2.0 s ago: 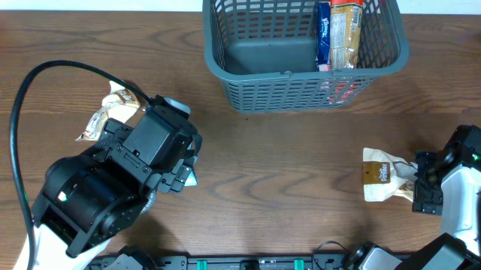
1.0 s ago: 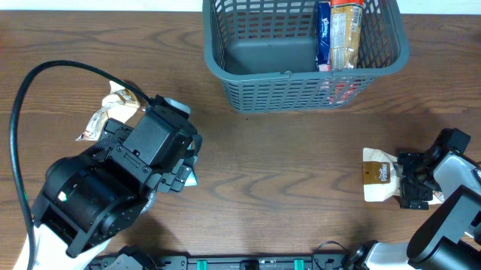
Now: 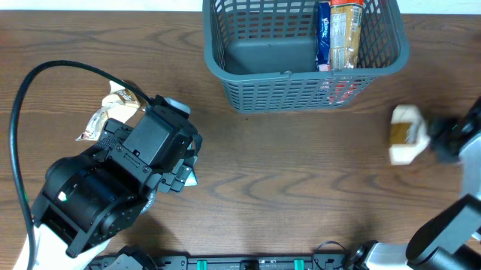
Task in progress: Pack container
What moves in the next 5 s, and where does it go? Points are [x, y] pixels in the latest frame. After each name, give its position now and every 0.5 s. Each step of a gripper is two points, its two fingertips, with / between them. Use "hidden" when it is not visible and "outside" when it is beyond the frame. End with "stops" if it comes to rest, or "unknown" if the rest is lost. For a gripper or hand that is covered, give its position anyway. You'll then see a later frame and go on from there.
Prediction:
cream snack pouch with brown label: [427, 139] [395, 95] [362, 51] [333, 37] [296, 48] [260, 59] [253, 62] stops
robot's left gripper: [135, 128]/[184, 152] [136, 127]/[185, 150] [137, 127]/[186, 150] [138, 127]/[187, 151] [138, 127]/[187, 151] [152, 123]/[200, 147] [161, 126]/[207, 152] [101, 105]/[157, 96] [71, 106]/[97, 66] [105, 146]/[115, 107] [114, 169]/[111, 131]
robot's right gripper: [437, 133]/[437, 134] outside [365, 1]/[366, 1] [341, 33]/[346, 33] [326, 33]/[349, 32] outside outside outside outside outside outside

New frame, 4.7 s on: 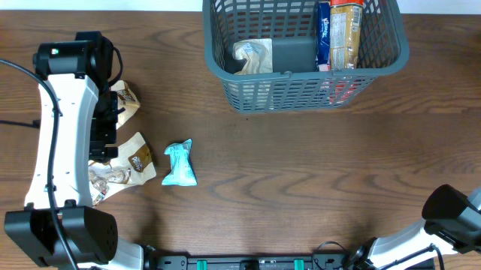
cream snack pouch with clear window: [118, 172] [118, 172] [118, 172] [118, 172] [118, 172] [118, 172] [119, 172] [119, 172] [120, 169] [118, 156] [116, 143]
robot's left gripper: [107, 157]/[108, 118] [115, 183]/[112, 144] [114, 212]/[108, 171] [107, 201]/[91, 167] [105, 203]/[88, 172] [103, 194]/[89, 162] [112, 190]/[101, 158] [116, 196]/[106, 165] [114, 185]/[112, 178] [113, 185]/[113, 184] [107, 150]/[107, 149]

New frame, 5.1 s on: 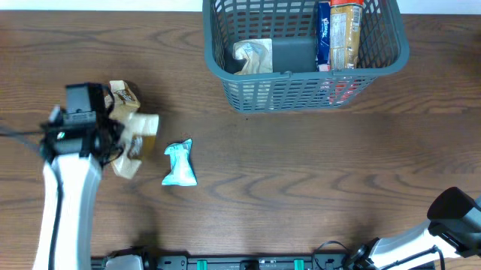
cream snack pouch with clear window: [116, 140] [141, 52] [247, 38] [269, 40] [273, 63] [286, 61] [295, 56] stops
robot's left gripper: [102, 130]/[103, 128] [133, 29]/[134, 29] [241, 14]/[242, 13] [262, 28]/[263, 28] [251, 25]/[270, 23] [242, 23]/[271, 21] [105, 52]/[154, 30] [61, 123]/[64, 74] [96, 112]/[95, 71] [104, 112]/[101, 74] [113, 120]/[99, 87]

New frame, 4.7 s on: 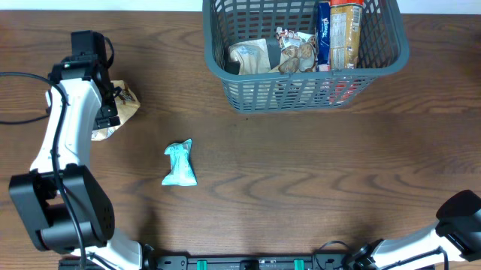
crumpled cream snack pouch: [110, 113] [110, 113] [110, 113] [112, 113] [114, 113] [117, 113] [136, 88] [172, 54] [206, 28] [229, 33] [253, 38]
robot's left gripper: [104, 116]/[96, 80] [120, 120]/[102, 89] [114, 121]/[92, 93] [122, 130]/[103, 105] [124, 134]/[105, 110] [115, 121]/[114, 120] [132, 107]/[132, 106] [139, 25]/[139, 23] outside outside [263, 15]/[266, 12]

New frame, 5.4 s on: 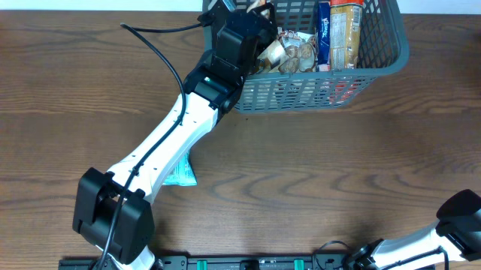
crumpled cream snack pouch: [265, 45] [268, 62] stops
small teal packet: [180, 163] [180, 163] [180, 163] [180, 163] [180, 163] [180, 163] [180, 163] [180, 163] [180, 163] [179, 163] [175, 132]
robot's left gripper: [258, 19]/[271, 7] [256, 13]/outside outside [129, 89]/[184, 79] [133, 134]/[182, 132] [148, 153]/[189, 147] [159, 165]/[196, 160] [163, 172]/[198, 167] [162, 167]/[197, 162] [178, 164]/[180, 164] [177, 156]/[178, 156]

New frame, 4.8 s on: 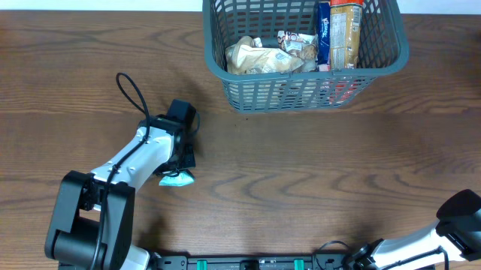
small teal packet: [177, 163] [172, 87] [224, 21] [248, 19] [263, 31] hidden [257, 77] stops
robot's left gripper: [177, 166]/[179, 166] [174, 87]/[176, 87] [217, 1]/[219, 1] [280, 0]/outside [270, 39]/[271, 39] [256, 39]/[280, 40] [238, 19]/[269, 21] [110, 30]/[164, 20] [20, 99]/[96, 82] outside/[61, 109] outside/[62, 111]
robot's right gripper: outside outside outside outside outside outside outside outside outside outside [436, 117]/outside

